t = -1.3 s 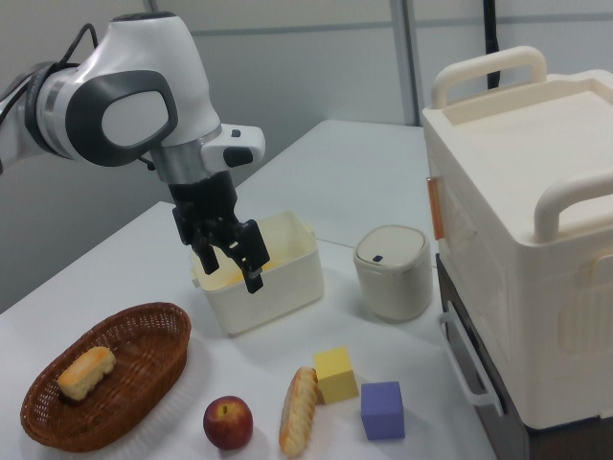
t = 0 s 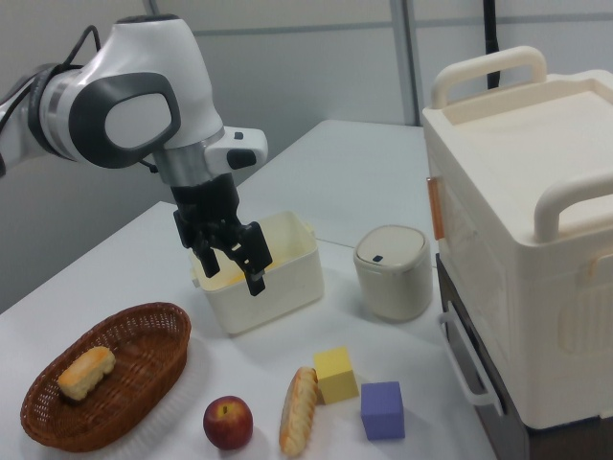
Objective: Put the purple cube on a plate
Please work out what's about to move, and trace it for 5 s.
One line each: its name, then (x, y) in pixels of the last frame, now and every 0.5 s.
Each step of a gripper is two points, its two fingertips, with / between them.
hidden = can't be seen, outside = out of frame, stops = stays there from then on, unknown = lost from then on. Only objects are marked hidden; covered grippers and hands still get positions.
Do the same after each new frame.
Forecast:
gripper: (258, 292)/(217, 275) (282, 300)/(236, 285) (287, 301)/(239, 288) (298, 308)/(249, 294) (352, 343)/(299, 333) (383, 393)/(330, 385) (406, 415)/(354, 406) (407, 419)/(365, 412) (407, 417)/(374, 411) (393, 453)/(357, 444) outside

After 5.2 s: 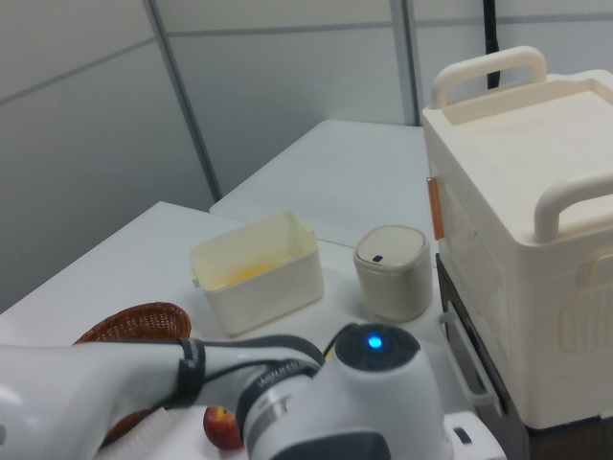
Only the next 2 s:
gripper: outside outside outside (369, 413)/(318, 393) (270, 327)/(230, 313)

